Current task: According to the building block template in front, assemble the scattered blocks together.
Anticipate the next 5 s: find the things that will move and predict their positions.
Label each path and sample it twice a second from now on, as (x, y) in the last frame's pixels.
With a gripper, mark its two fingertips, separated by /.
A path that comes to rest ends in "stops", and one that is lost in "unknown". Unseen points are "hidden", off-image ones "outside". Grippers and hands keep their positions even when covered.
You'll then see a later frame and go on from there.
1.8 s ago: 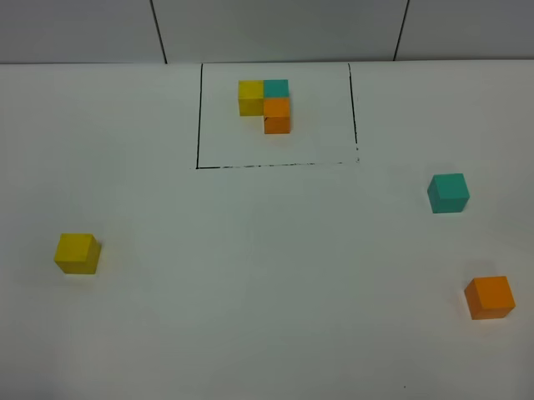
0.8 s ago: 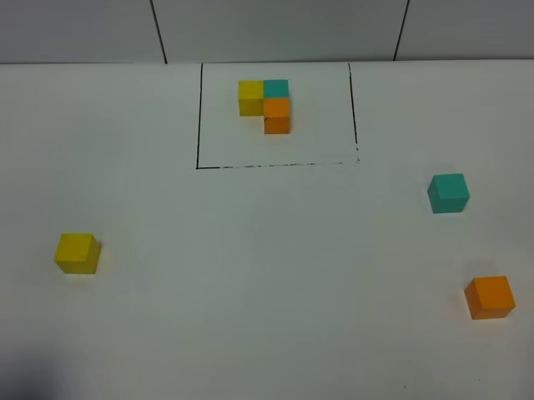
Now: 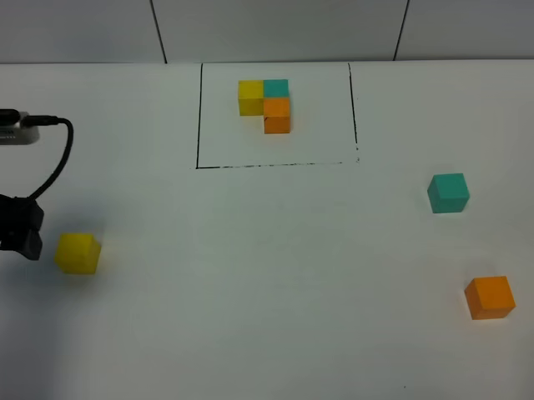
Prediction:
yellow block: (78, 253) (78, 253) (78, 253) (78, 253) (78, 253) (75, 256) (106, 236) (182, 204) (245, 189) (261, 186) (263, 184)
left gripper: (33, 258)/(0, 257) (66, 256)/(5, 256) (86, 255)/(13, 254) (95, 252)/(24, 249) (102, 260)/(36, 257) (96, 271)/(46, 267) (111, 239)/(98, 256) (179, 195)/(180, 231) (241, 177)/(235, 215) (255, 175)/(249, 212) (256, 173)/(250, 212)

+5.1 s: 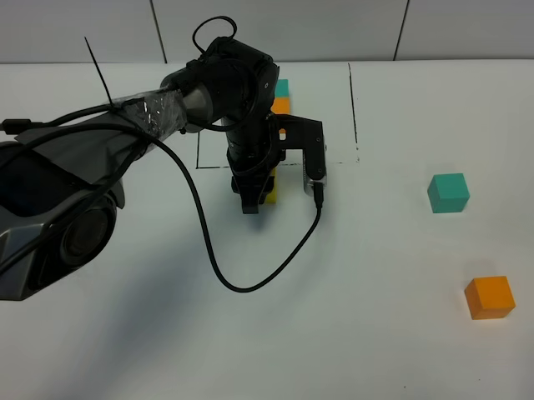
left gripper: (256, 173)/(250, 212) (257, 171)/(252, 213) (252, 137)/(252, 191) (186, 101)/(196, 144) (48, 100)/(73, 133) outside outside outside outside outside outside

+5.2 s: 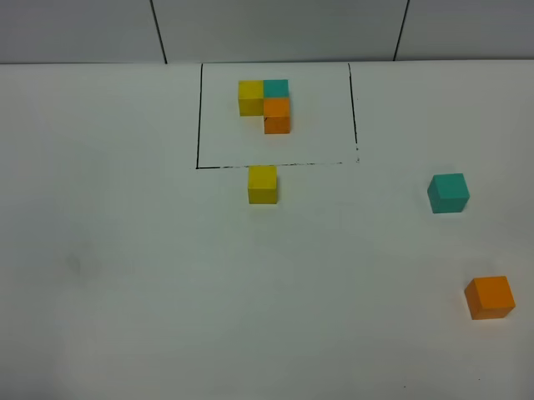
teal block: (448, 193) (448, 193) (448, 193) (448, 193) (448, 193) (448, 193) (448, 193) (448, 193) (448, 193) (448, 193) (428, 189)
right gripper: outside outside outside outside outside outside outside outside (426, 194)/(498, 189) (421, 205)/(483, 200) (406, 209)/(450, 195)

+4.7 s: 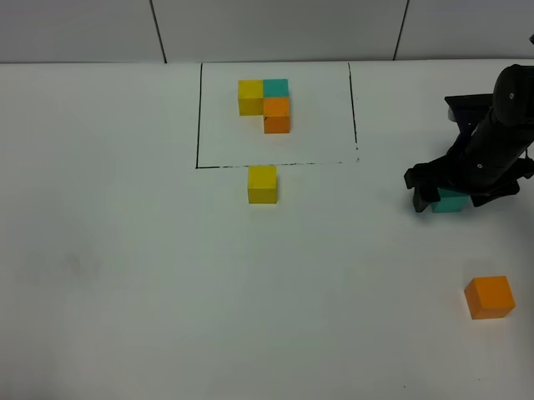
teal block: (448, 193) (413, 185) (379, 180) (352, 182) (326, 185) (304, 187) (299, 187) (293, 186) stops
right gripper: (419, 210)/(477, 205) (395, 209)/(428, 187) (373, 208)/(384, 173) (354, 208)/(359, 173) (335, 209)/(333, 173) (320, 209)/(313, 173) (315, 210)/(308, 173) (310, 213)/(302, 174) stops

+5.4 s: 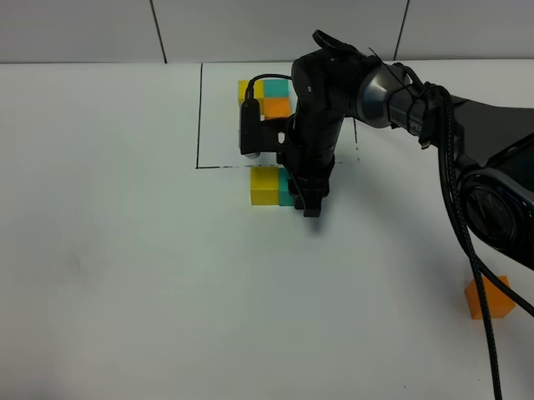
orange block: (490, 298) (490, 298) (490, 298) (490, 298) (490, 298) (490, 298) (490, 298) (490, 298) (489, 298) (481, 299) (447, 305)
right gripper: (311, 216)/(302, 177) (348, 213)/(367, 178) (387, 210)/(438, 179) (435, 258)/(506, 241) (456, 299)/(526, 291) (456, 302)/(528, 296) (452, 310)/(523, 305) (452, 314)/(521, 310) (457, 316)/(517, 313) (462, 317)/(502, 316) (426, 325)/(470, 324)

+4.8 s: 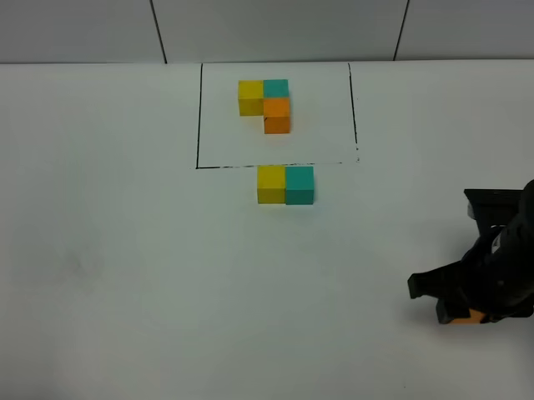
orange block: (464, 302) (408, 293) (349, 255) (313, 232) (302, 229) (298, 223) (299, 216) (300, 211) stops
right gripper: (444, 321)/(488, 319) (386, 312)/(428, 314) (328, 271)/(368, 272) (293, 250)/(333, 247) (283, 246)/(321, 243) (280, 240)/(317, 237) (281, 233)/(318, 230) (282, 228)/(319, 226) stops

